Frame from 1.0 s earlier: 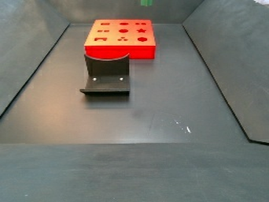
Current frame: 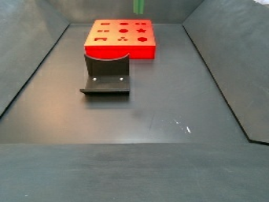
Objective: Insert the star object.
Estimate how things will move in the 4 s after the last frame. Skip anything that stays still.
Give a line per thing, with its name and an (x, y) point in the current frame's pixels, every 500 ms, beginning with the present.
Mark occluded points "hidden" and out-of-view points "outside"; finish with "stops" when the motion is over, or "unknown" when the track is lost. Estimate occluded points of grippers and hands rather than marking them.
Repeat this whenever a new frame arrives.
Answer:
green star-shaped peg: (139, 7) (141, 9) (142, 11) (139, 12) (141, 14) stops

